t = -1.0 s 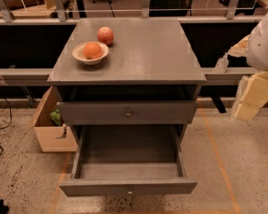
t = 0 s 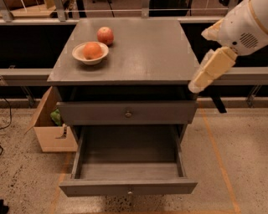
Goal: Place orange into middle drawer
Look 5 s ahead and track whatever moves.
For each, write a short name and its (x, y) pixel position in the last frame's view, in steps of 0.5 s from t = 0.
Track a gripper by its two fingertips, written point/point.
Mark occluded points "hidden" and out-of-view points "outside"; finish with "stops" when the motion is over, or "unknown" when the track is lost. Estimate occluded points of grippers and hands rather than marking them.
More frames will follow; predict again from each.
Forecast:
robot gripper: (194, 91)/(191, 87) (164, 71)/(161, 67) (140, 61)/(138, 56) (134, 61)/(133, 56) (127, 59)/(125, 53) (113, 55)/(112, 50) (102, 54)/(102, 49) (94, 55)/(95, 49) (88, 54)/(89, 48) (84, 54)/(85, 47) (82, 55)/(83, 48)

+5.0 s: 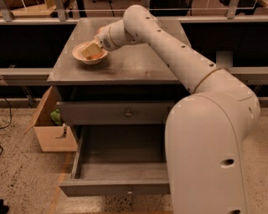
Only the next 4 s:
orange: (93, 51) (91, 50) (89, 50) (91, 50) (96, 44) (105, 43) (122, 58) hidden hidden
robot gripper: (82, 55)/(83, 48) (80, 55)/(82, 48) (79, 58)/(82, 50) (81, 54)/(84, 47) (86, 42)/(89, 37) (95, 36)/(97, 32) (111, 39)/(112, 36) (114, 47)/(114, 44) (119, 53)/(119, 50)

